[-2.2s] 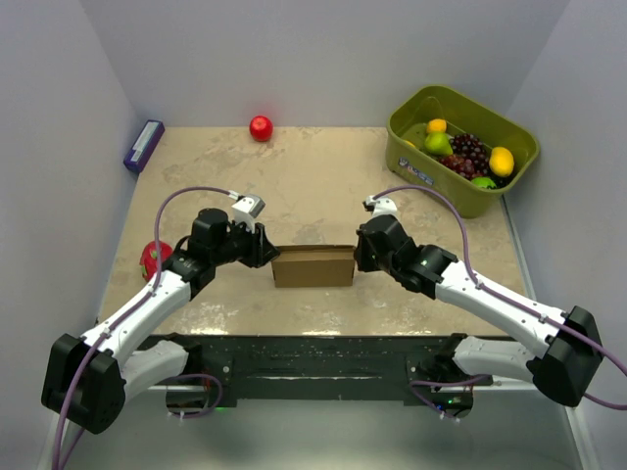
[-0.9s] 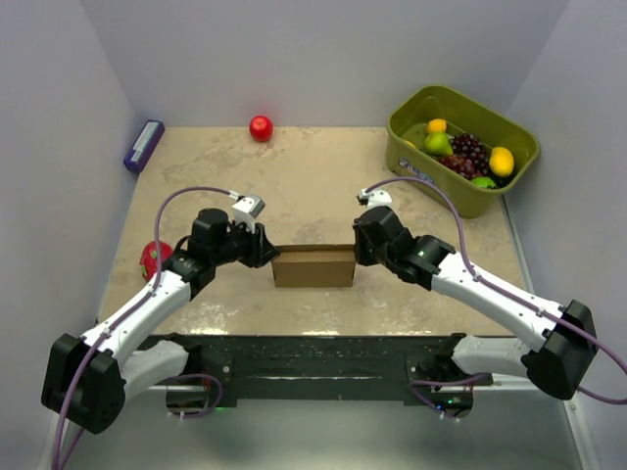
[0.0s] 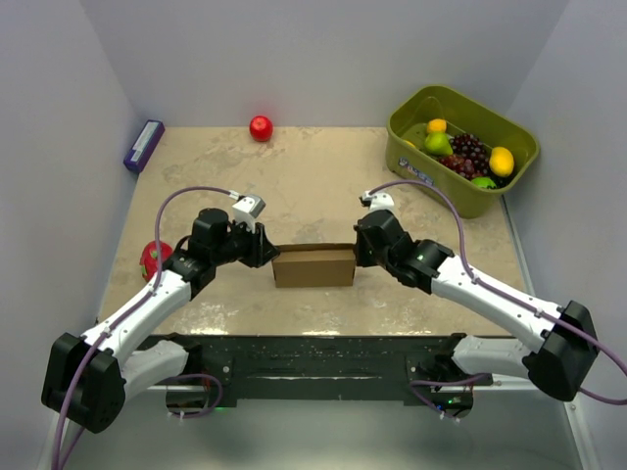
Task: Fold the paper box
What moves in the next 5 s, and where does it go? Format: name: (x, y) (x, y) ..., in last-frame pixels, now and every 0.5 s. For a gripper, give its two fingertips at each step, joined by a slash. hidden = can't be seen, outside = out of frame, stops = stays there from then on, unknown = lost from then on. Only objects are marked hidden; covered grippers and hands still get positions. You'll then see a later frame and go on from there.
robot's left gripper: (274, 249)/(279, 251) (271, 248)/(284, 255) (259, 242)/(275, 251) (267, 248)/(274, 252) (262, 251)/(275, 256) (270, 248)/(278, 251) (282, 241)/(293, 245) (274, 241)/(291, 248) (279, 241)/(292, 246) (284, 241)/(287, 243) (283, 241)/(286, 242)
robot's right gripper: (355, 249)/(356, 249) (355, 252)/(355, 252) (355, 252)/(355, 252) (353, 254)/(353, 254) (353, 255)/(353, 255) (354, 261)/(354, 261) (364, 264)/(364, 264) stops

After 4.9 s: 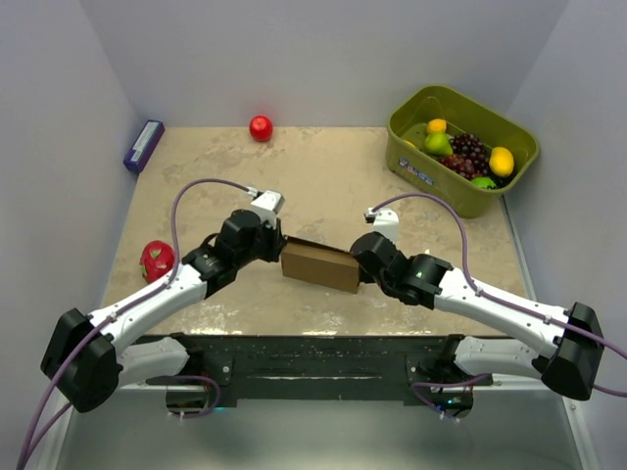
brown paper box: (320, 265) (320, 266) (319, 266) (319, 266) (319, 265) (321, 267) (325, 270) (329, 273) stops
robot's left gripper: (284, 240)/(286, 241) (279, 241)/(290, 245) (278, 240)/(287, 244) (280, 242)/(284, 244) (281, 242)/(281, 242) (282, 243)/(282, 243) (289, 246)/(289, 246) (290, 247)/(290, 247) (291, 248)/(291, 248) (292, 246)/(292, 246) (298, 241)/(298, 241)
robot's right gripper: (363, 262)/(363, 262) (362, 262)/(362, 262) (362, 262)/(362, 262) (362, 262)/(362, 262) (362, 260)/(363, 260) (361, 261)/(365, 261) (351, 257)/(379, 248) (323, 270)/(348, 248) (327, 272)/(343, 256) (328, 270)/(339, 258) (327, 269)/(337, 259)

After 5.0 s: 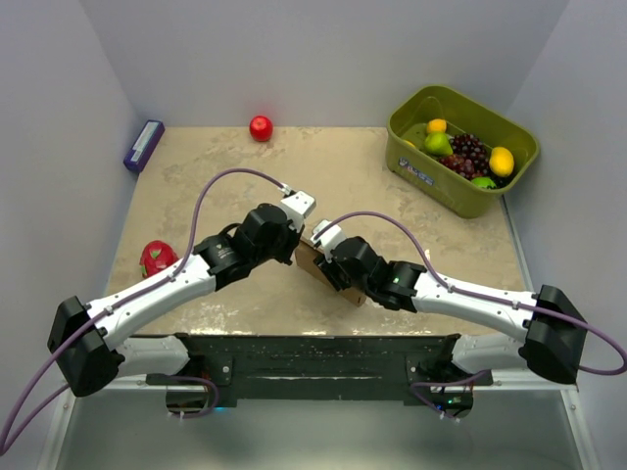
robot's left gripper: (298, 241)/(298, 241) (270, 220)/(282, 228) (279, 237)/(291, 252) (285, 237)/(295, 249) (292, 241)/(298, 248) (298, 243)/(298, 243) (296, 242)/(296, 242) (295, 244)/(295, 244) stops

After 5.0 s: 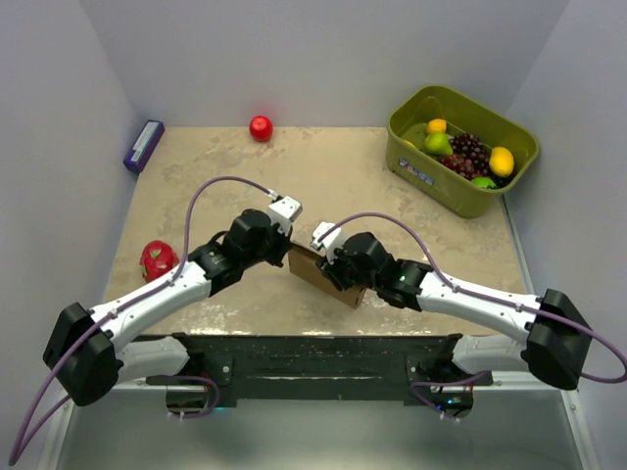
robot's right gripper: (324, 270)/(331, 261) (319, 269)/(334, 250) (342, 258)/(367, 247) (362, 280)/(378, 277) (362, 275)/(373, 274) (366, 274)/(369, 274) stops

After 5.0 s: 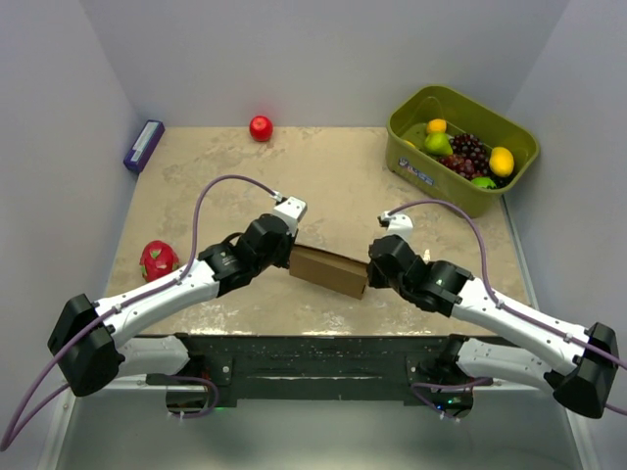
robot's left gripper: (291, 247)/(291, 247) (290, 247)/(290, 247) (287, 249)/(297, 255) (286, 247)/(301, 257) (279, 227)/(295, 232) (283, 241)/(297, 244) (287, 244)/(297, 246) stops
robot's right gripper: (368, 270)/(368, 270) (368, 272)/(368, 272) (368, 272)/(368, 272) (368, 271)/(368, 271) (368, 272)/(368, 272) (367, 271)/(368, 271) (356, 274)/(370, 274) (357, 288)/(384, 287) (361, 264)/(385, 268) (363, 265)/(386, 268) (365, 266)/(383, 269)

